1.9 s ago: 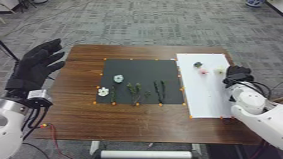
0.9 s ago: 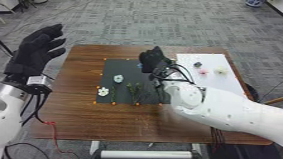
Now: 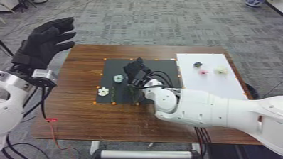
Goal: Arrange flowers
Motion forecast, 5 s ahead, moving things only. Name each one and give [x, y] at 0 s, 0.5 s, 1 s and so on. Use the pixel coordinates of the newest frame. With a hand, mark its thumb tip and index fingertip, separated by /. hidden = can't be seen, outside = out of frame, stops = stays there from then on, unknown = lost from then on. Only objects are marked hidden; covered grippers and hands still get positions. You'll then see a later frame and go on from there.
left black-gloved robot hand: [57, 30]/[73, 19] [59, 31]/[75, 21] [59, 31]/[74, 21] [58, 31]/[73, 20] [52, 35]/[67, 23] [49, 44]/[64, 32] [49, 45]/[63, 33] [46, 45]/[61, 33] [44, 45]/[59, 33] [41, 45]/[57, 33] [37, 63]/[51, 51]
right black-gloved robot hand: [130, 81]/[127, 75] [132, 82]/[129, 76] [132, 82]/[129, 73] [131, 81]/[127, 70] [153, 66]/[151, 45] [199, 74]/[203, 57] [205, 81]/[211, 66] [202, 80]/[207, 68] [198, 77]/[202, 68] [195, 75]/[197, 68] [159, 67]/[158, 60]

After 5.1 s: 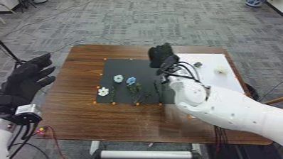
cream flower head: [221, 70] [221, 70] [221, 70] [221, 70] [221, 70] hidden hidden hidden [190, 66] [160, 63] [155, 71]
left black-gloved robot hand: [36, 67]/[50, 55] [38, 65]/[51, 53] [39, 64]/[53, 53] [40, 64]/[54, 53] [41, 64]/[55, 53] [40, 65]/[54, 53] stops
right black-gloved robot hand: [152, 66]/[151, 59] [139, 76]/[136, 69] [140, 84]/[137, 77] [140, 85]/[137, 76] [139, 83]/[136, 72] [164, 79]/[164, 69] [195, 75]/[199, 66] [208, 72]/[213, 64] [193, 71]/[195, 63] [163, 68]/[162, 60] [158, 75]/[155, 67]

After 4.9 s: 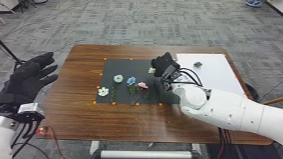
cream flower head: [154, 71] [160, 74] [156, 75] stops
dark teal flower head: [198, 65] [198, 65] [198, 65] [198, 65] [198, 65] [198, 65] [191, 69] [185, 74] [173, 83] stops
right black-gloved robot hand: [157, 74]/[154, 66] [161, 76]/[158, 69] [161, 77]/[157, 66] [165, 75]/[160, 62] [195, 63]/[201, 46] [196, 73]/[197, 62] [190, 72]/[191, 65] [185, 76]/[185, 69] [173, 85]/[173, 76] [173, 86]/[173, 75] [186, 62]/[177, 50]

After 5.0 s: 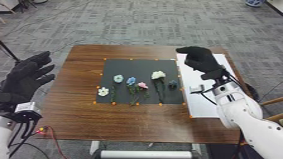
right black-gloved robot hand: [186, 62]/[177, 50] [155, 109]/[136, 104] [144, 111]/[127, 109] [138, 111]/[123, 110] [139, 107]/[127, 107] [140, 106]/[130, 106] [138, 108]/[127, 107] [138, 108]/[127, 108] [157, 91]/[148, 87] [180, 69]/[174, 59] [199, 52]/[195, 37]

